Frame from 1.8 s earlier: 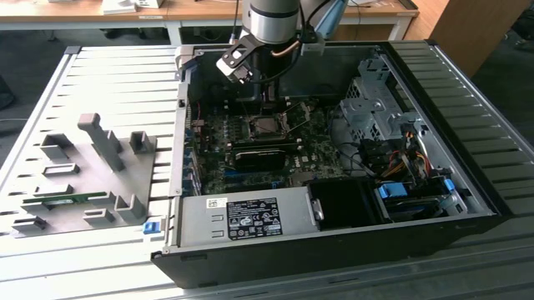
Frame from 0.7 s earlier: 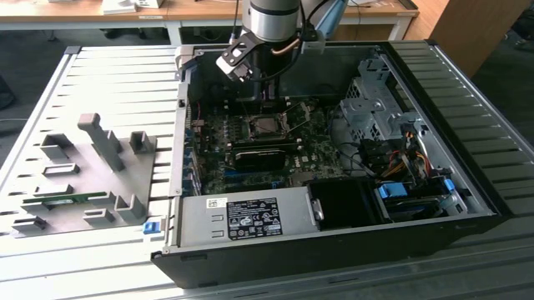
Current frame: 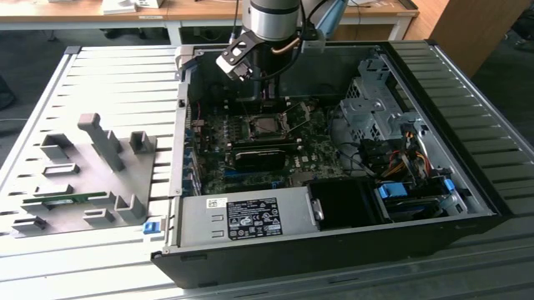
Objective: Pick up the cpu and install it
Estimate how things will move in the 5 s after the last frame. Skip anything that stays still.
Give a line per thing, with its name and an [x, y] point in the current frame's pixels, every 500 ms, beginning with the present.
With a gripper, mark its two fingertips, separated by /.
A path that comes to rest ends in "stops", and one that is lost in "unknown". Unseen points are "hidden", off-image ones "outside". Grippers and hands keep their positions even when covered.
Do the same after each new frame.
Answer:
gripper: [269, 117]/[269, 117] [269, 117]/[269, 116] [269, 116]/[269, 116] [269, 115]/[269, 115] [269, 115]/[269, 115] [269, 114]/[269, 114] [269, 113]/[269, 113] [269, 112]/[269, 112] [269, 110]/[269, 110] stops

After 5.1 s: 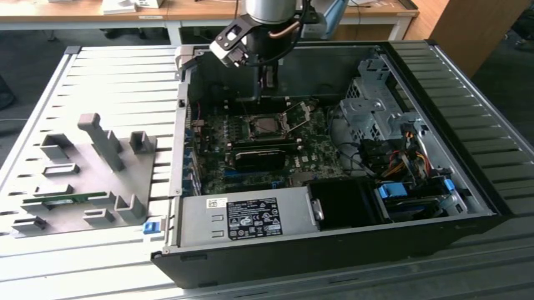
gripper: [267, 109]/[267, 109] [267, 111]/[267, 111] [268, 111]/[268, 111] [270, 111]/[270, 111] [271, 111]/[271, 111] [272, 111]/[272, 111] [273, 111]/[273, 111] [273, 111]/[273, 111] [274, 112]/[274, 111] [281, 112]/[281, 111] [289, 112]/[289, 112]

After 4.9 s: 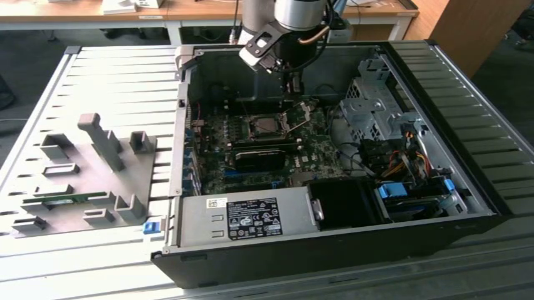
gripper: [288, 112]/[288, 111] [289, 113]/[289, 113] [294, 113]/[294, 113] [301, 112]/[301, 111] [306, 110]/[306, 110] [309, 109]/[309, 109] [312, 109]/[312, 109] [316, 109]/[316, 109] [319, 110]/[319, 109] stops

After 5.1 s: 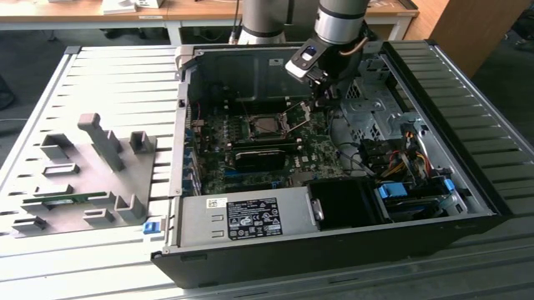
metal CPU socket load plate: [295, 117] [295, 117] [294, 116] [293, 116] [291, 115] [288, 114] [285, 113] [279, 116] [271, 120] [267, 123] [266, 125]
gripper: [319, 114]/[319, 114] [318, 115]/[318, 115] [316, 114]/[316, 114] [313, 112]/[313, 112] [309, 112]/[309, 112] [304, 113]/[304, 113] [300, 113]/[300, 113] [295, 114]/[295, 114] [291, 116]/[291, 116] [287, 117]/[286, 117] [281, 119]/[281, 119]

